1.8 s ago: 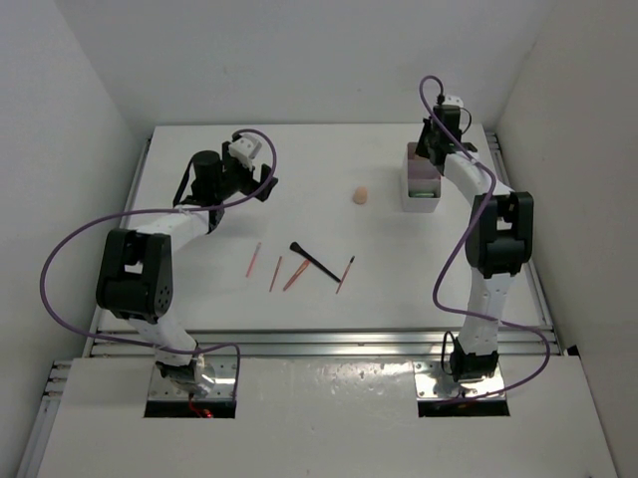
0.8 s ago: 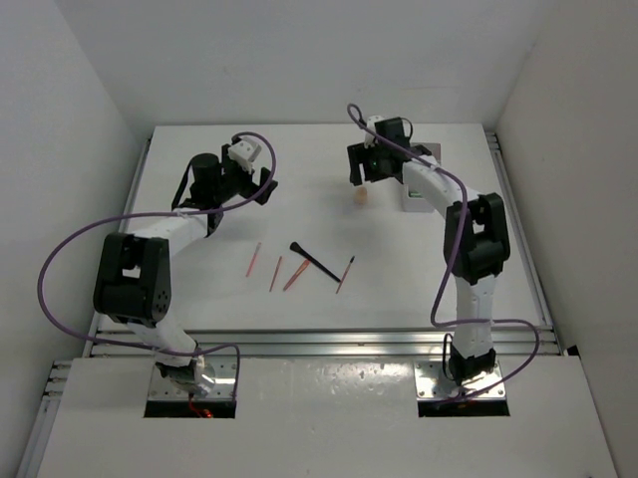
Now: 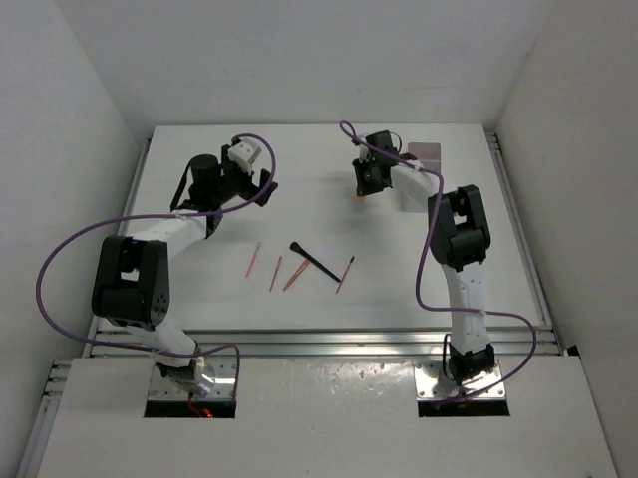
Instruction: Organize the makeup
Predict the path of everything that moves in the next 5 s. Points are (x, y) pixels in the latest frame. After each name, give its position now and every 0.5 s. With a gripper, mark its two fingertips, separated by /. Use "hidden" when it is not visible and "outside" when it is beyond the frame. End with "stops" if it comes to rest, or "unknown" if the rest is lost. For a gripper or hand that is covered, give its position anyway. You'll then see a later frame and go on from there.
peach makeup sponge: (361, 194) (374, 168) (409, 153) (418, 153) hidden hidden hidden (430, 157) stops
slim pink brush with pale tip: (253, 259) (253, 259) (253, 259) (253, 259) (253, 259) (253, 259) (253, 259) (253, 259) (250, 255) (265, 208) (271, 192)
robot's left gripper: (253, 166)/(277, 183) (252, 169)/(276, 186) (253, 170)/(277, 188) (254, 173)/(277, 191) (253, 173)/(276, 192) (246, 190)/(264, 208) (245, 227)/(263, 244) (248, 243)/(264, 255) (260, 242)/(260, 242) (269, 187)/(269, 187) (335, 131)/(341, 139)
robot's right gripper: (360, 193)/(363, 192) (376, 168)/(378, 168) (424, 142)/(425, 143) (418, 152)/(421, 153) (412, 150)/(431, 157) (413, 143)/(438, 144) (406, 186)/(431, 184) (418, 200)/(447, 197) (430, 198)/(459, 195) (439, 201)/(469, 202) (453, 204)/(483, 207)

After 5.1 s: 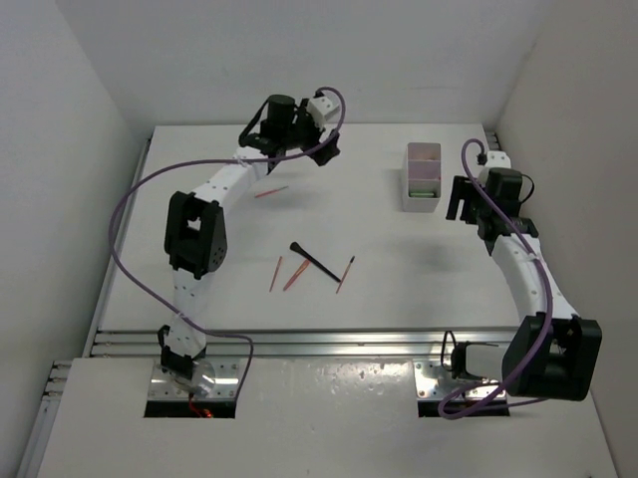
slim pink brush with pale tip: (271, 191) (271, 191) (271, 191) (272, 192) (285, 177) (337, 140) (419, 146) (424, 158) (423, 168) stops
robot's left gripper: (320, 130)/(338, 151) (274, 170)/(288, 185) (271, 187)/(280, 197) (276, 192)/(276, 192) (285, 176)/(285, 176) (343, 132)/(343, 132) (424, 141)/(424, 141) (422, 159)/(422, 159) (425, 167)/(425, 167) (420, 173)/(420, 173) (413, 151)/(430, 179)
robot's right gripper: (452, 206)/(482, 208) (442, 206)/(470, 208) (436, 207)/(464, 208) (441, 204)/(470, 204) (444, 206)/(474, 208) (458, 209)/(489, 213) (461, 221)/(492, 226) (461, 233)/(494, 233) (470, 231)/(505, 228) (471, 227)/(507, 223) (471, 208)/(508, 207)

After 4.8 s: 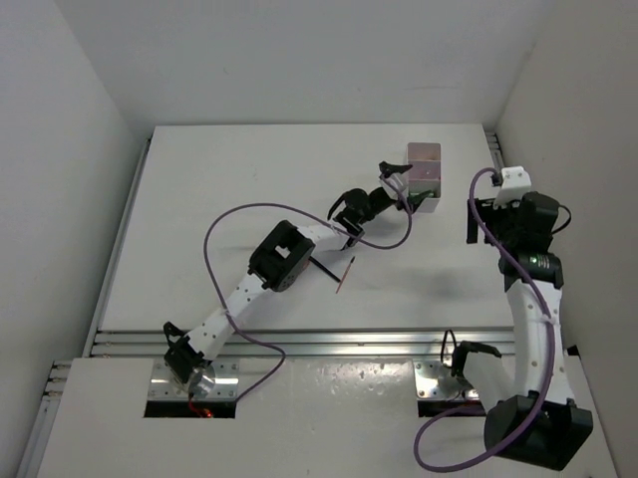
thin pink brush with black tip: (345, 275) (345, 275) (345, 275) (344, 274) (344, 274) (344, 274) (343, 274) (361, 223) (400, 170) (420, 158) hidden
robot's left gripper: (413, 166)/(430, 190) (361, 100)/(384, 126) (229, 192)/(252, 197) (216, 213)/(241, 216) (215, 220)/(240, 221) (216, 224)/(240, 225) (215, 225)/(240, 227) (216, 229)/(241, 231) (226, 219)/(250, 224) (233, 209)/(256, 214) (235, 212)/(258, 218)
robot's right gripper: (471, 222)/(509, 218) (412, 214)/(443, 210) (345, 249)/(367, 248) (350, 272)/(364, 276) (354, 272)/(366, 275) (340, 263)/(352, 262) (342, 267)/(346, 267) (360, 240)/(360, 240) (408, 138)/(409, 137) (426, 143)/(426, 143) (420, 168)/(427, 168)

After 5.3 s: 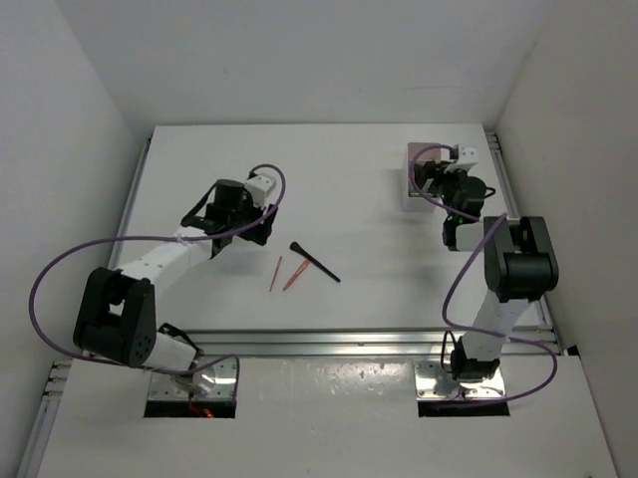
thin rose makeup brush: (275, 274) (275, 274) (274, 273) (272, 263) (269, 254) hidden (412, 154) (422, 170) stops
robot's left gripper: (250, 221)/(271, 232) (268, 265)/(285, 278) (275, 265)/(280, 269) (282, 266)/(282, 266) (281, 234)/(281, 234) (364, 132)/(364, 132) (423, 159)/(423, 159) (426, 162)/(426, 162) (413, 166)/(426, 178) (373, 93)/(402, 118) (288, 222)/(307, 244)
robot's right gripper: (415, 164)/(440, 161) (404, 194)/(433, 186) (420, 216)/(452, 208) (428, 217)/(462, 209) (429, 213)/(463, 206) (441, 226)/(473, 227) (456, 248)/(490, 247) (463, 250)/(498, 249) (470, 242)/(508, 239) (449, 217)/(485, 210) (413, 239)/(445, 230)

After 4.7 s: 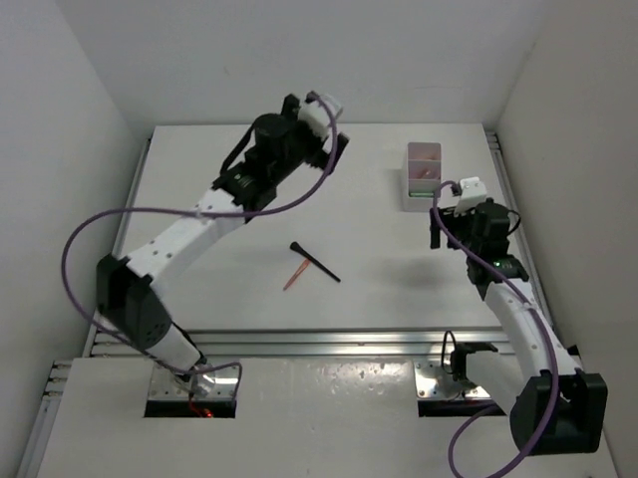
thick coral makeup brush: (296, 275) (296, 275) (295, 274) (292, 272) (276, 280) (276, 265) (345, 192) (406, 155) (418, 174) (423, 174) (427, 174)
robot's left gripper: (315, 119)/(346, 145) (277, 249)/(295, 270) (284, 262)/(300, 279) (299, 265)/(300, 266) (281, 276)/(282, 277) (280, 267)/(281, 268) (348, 148)/(349, 150) (427, 146)/(429, 148) (420, 168)/(421, 169) (403, 139)/(426, 162) (235, 83)/(274, 96)
robot's right gripper: (431, 227)/(465, 220) (411, 242)/(441, 232) (421, 246)/(454, 238) (435, 250)/(469, 243) (434, 242)/(468, 235) (425, 235)/(458, 226) (438, 237)/(473, 231) (466, 255)/(504, 250) (476, 258)/(516, 251) (458, 245)/(499, 229) (348, 247)/(369, 226)

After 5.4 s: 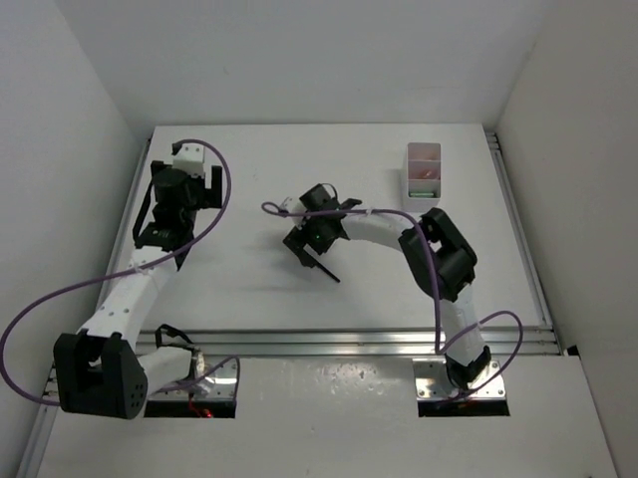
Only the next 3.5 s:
large black makeup brush: (314, 262) (342, 214) (375, 158) (417, 139) (432, 151) (433, 162) (434, 170) (436, 176)
robot's left gripper: (175, 179)/(213, 182) (176, 184)/(213, 184) (183, 186)/(218, 187) (188, 182)/(222, 185) (195, 177)/(228, 182) (196, 176)/(229, 181) (198, 176)/(232, 181) (203, 192)/(235, 197)
robot's right gripper: (305, 263)/(321, 240) (308, 261)/(310, 259) (324, 183)/(325, 182) (424, 133)/(425, 133) (436, 146)/(437, 146) (425, 157)/(432, 159) (427, 150)/(450, 154) (483, 158)/(520, 171)

